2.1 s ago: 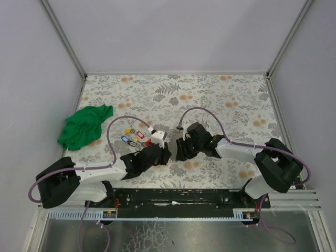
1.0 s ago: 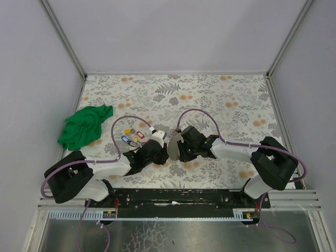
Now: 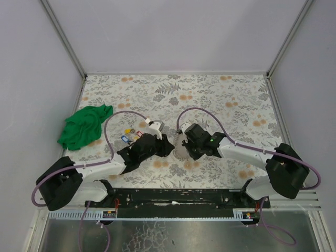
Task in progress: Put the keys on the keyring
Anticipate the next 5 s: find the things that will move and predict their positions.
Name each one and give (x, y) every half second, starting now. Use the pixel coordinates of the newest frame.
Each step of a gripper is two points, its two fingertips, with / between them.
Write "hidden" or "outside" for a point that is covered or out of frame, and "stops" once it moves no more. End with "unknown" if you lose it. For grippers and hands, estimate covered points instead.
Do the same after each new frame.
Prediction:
metal keyring disc with blue tab: (183, 146) (185, 142) (185, 137) (185, 141) (184, 146) (179, 150) stops
robot's left gripper: (170, 145)/(174, 146) (177, 144)/(180, 145) (185, 152)/(188, 152) (171, 138)/(174, 140) (170, 136)/(173, 140) (171, 142)/(173, 147) (175, 143)/(177, 147) (177, 145)/(178, 147) (176, 142)/(177, 145) (176, 144)/(177, 145) (174, 143)/(174, 143)
robot's right gripper: (191, 155)/(192, 155) (194, 148)/(195, 148) (189, 141)/(189, 141) (187, 138)/(187, 138) (182, 140)/(182, 140) (179, 143)/(179, 143) (179, 144)/(179, 144) (178, 145)/(178, 145) (178, 145)/(178, 145) (178, 146)/(178, 145) (181, 144)/(182, 139)

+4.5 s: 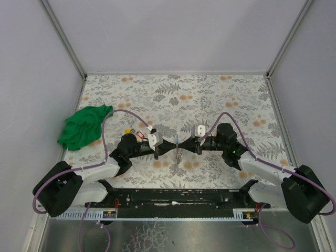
robot's left gripper: (176, 144)/(177, 145) (174, 143)/(174, 143) (175, 145)/(175, 145) (175, 145)/(175, 145) (175, 145)/(176, 145) (169, 136)/(172, 140) (153, 137)/(159, 139) (147, 148)/(151, 147) (146, 152)/(149, 151) (147, 150)/(148, 150) (148, 143)/(149, 143)
robot's right gripper: (178, 146)/(178, 145) (181, 144)/(182, 138) (178, 144)/(178, 139) (177, 146)/(176, 143) (176, 144)/(176, 144) (179, 144)/(179, 144) stops

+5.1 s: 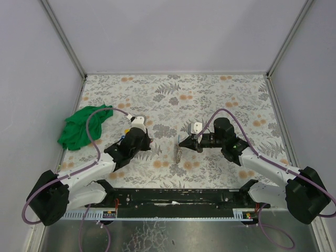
key with black tag: (150, 147) (152, 145) (154, 144) (157, 152) (156, 156) (156, 153) (156, 152) (157, 152) (157, 151) (160, 146) (162, 143)
robot's left gripper: (150, 139)/(150, 139) (153, 131)/(154, 132) (154, 138)/(154, 138) (154, 155)/(155, 155) (155, 151)/(155, 151) (152, 142)/(154, 142) (154, 141)/(156, 141) (153, 144)/(155, 144) (157, 143)/(157, 144) (157, 145)/(157, 145) (165, 137)/(165, 137)

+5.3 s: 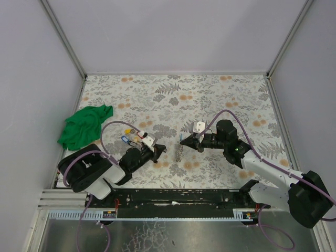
key with black tag: (162, 153) (160, 157) (160, 159) (161, 160) (161, 159) (162, 159) (163, 158) (164, 157) stops
robot's left gripper: (165, 145)/(165, 145) (162, 148)/(163, 149) (159, 156)/(160, 156) (158, 155)/(161, 156) (155, 162)/(158, 163) (157, 161)/(161, 163) (158, 162)/(161, 162) (158, 162)/(159, 163) (162, 157)/(162, 157) (160, 150)/(163, 151) (153, 158)/(157, 159)

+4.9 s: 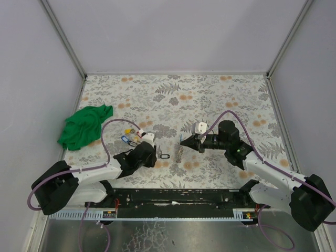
key with black tag: (163, 155) (163, 155) (163, 155) (164, 156) (166, 158) (164, 159) (164, 158) (164, 158) (164, 157) (161, 153) (158, 148)
robot's left gripper: (153, 158)/(156, 159) (156, 159)/(160, 160) (158, 158)/(161, 159) (159, 158)/(160, 158) (160, 162)/(161, 162) (156, 163)/(159, 163) (157, 163)/(160, 164) (160, 163)/(162, 164) (161, 162)/(162, 162) (162, 155)/(162, 155) (164, 142)/(164, 143)

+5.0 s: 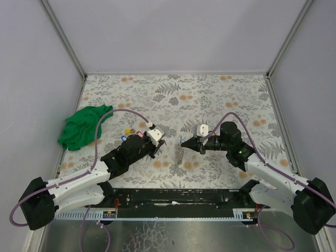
key with black tag: (158, 148) (164, 150) (170, 150) (172, 151) stops
robot's left gripper: (164, 142)/(165, 142) (170, 144)/(170, 145) (173, 149)/(173, 149) (174, 151)/(174, 151) stops

